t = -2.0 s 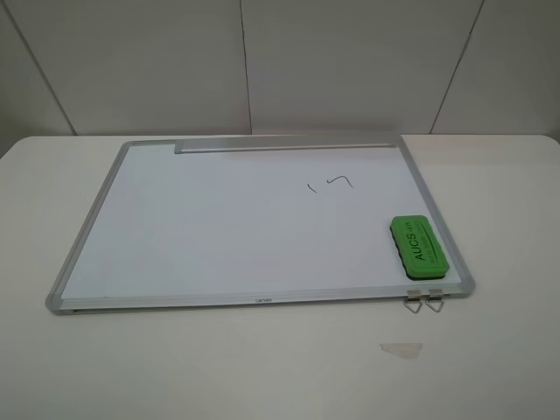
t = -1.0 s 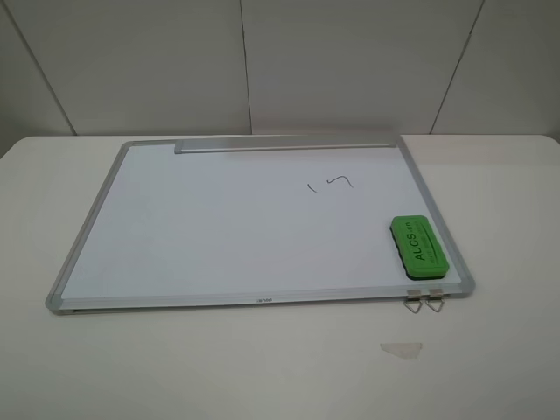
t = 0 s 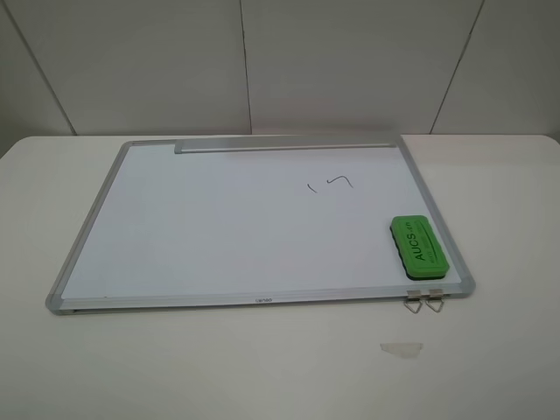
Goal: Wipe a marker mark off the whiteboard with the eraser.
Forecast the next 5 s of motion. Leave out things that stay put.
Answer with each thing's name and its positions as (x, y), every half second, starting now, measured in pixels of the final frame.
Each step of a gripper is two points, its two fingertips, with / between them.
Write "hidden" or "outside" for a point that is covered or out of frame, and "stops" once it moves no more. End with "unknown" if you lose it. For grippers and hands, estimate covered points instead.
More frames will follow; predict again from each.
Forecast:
green whiteboard eraser: (419, 248) (419, 248) (419, 248) (419, 248) (419, 248) (419, 248) (419, 248) (419, 242) (405, 195) (348, 165) (292, 196)
black robot gripper: outside outside (493, 165)/(558, 159) (445, 207)/(505, 200) (404, 239)/(459, 230) (389, 241)/(443, 232) (388, 255)/(439, 246) (397, 248)/(436, 238) (383, 202)/(423, 191) (329, 173)/(364, 160) (277, 207)/(305, 188)

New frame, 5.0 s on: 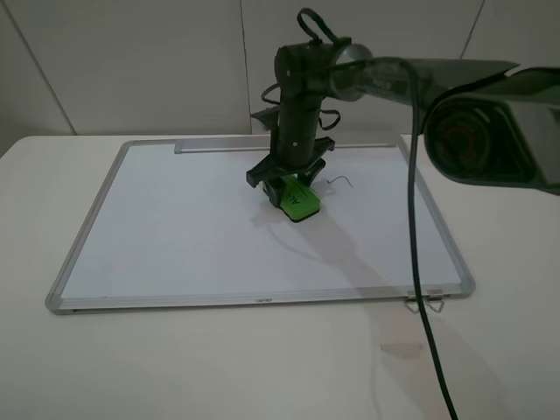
green whiteboard eraser: (292, 196) (292, 196) (307, 188) (322, 183) (337, 177) (301, 190) (275, 197) (334, 169) (423, 165) (433, 227) (434, 245)
black robot gripper: (277, 207)/(305, 188) (277, 207)/(305, 188) (291, 198)/(319, 180) (306, 191)/(334, 175) (321, 185)/(349, 170) (286, 200)/(314, 182) (260, 208)/(288, 189) (316, 179)/(349, 165) (399, 172)/(438, 164) (410, 230)/(452, 227) (413, 250)/(459, 248)

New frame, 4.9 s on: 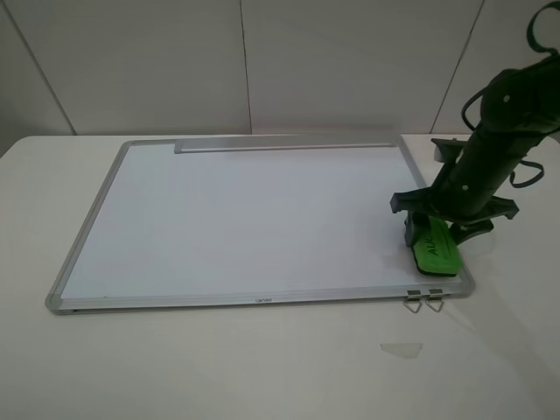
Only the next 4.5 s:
black robot gripper: (410, 246)/(453, 244) (429, 273)/(487, 270) (462, 311)/(536, 307) outside outside outside outside outside outside outside

